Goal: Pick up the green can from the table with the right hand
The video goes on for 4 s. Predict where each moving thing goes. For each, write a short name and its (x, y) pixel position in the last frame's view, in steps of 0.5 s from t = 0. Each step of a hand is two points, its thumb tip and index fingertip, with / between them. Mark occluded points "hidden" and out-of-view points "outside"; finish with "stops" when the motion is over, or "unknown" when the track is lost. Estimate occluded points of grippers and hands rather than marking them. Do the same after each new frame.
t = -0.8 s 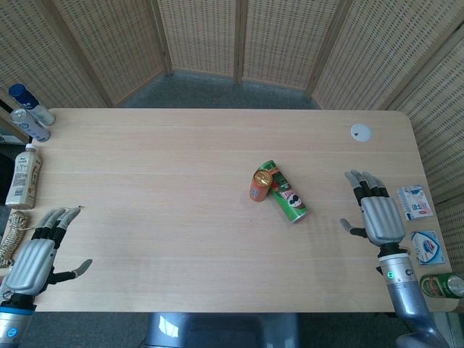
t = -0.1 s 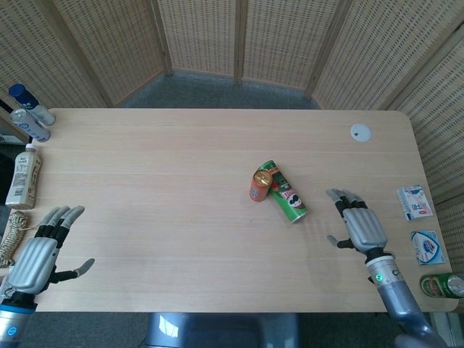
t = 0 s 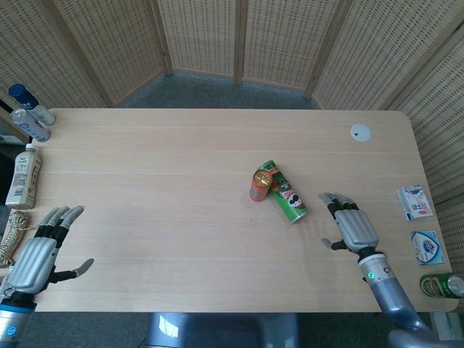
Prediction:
green chips can: (283, 191) (283, 191) (283, 191) (283, 191) (282, 189) (283, 190) (292, 184) (317, 163) (334, 145)
right robot hand: (322, 239)/(319, 194) (298, 236)/(302, 189) (286, 227)/(291, 184) (277, 221)/(282, 179) (277, 215)/(284, 174) (282, 213)/(287, 176) (292, 207)/(298, 172) (312, 189)/(326, 150) (320, 175)/(347, 132)

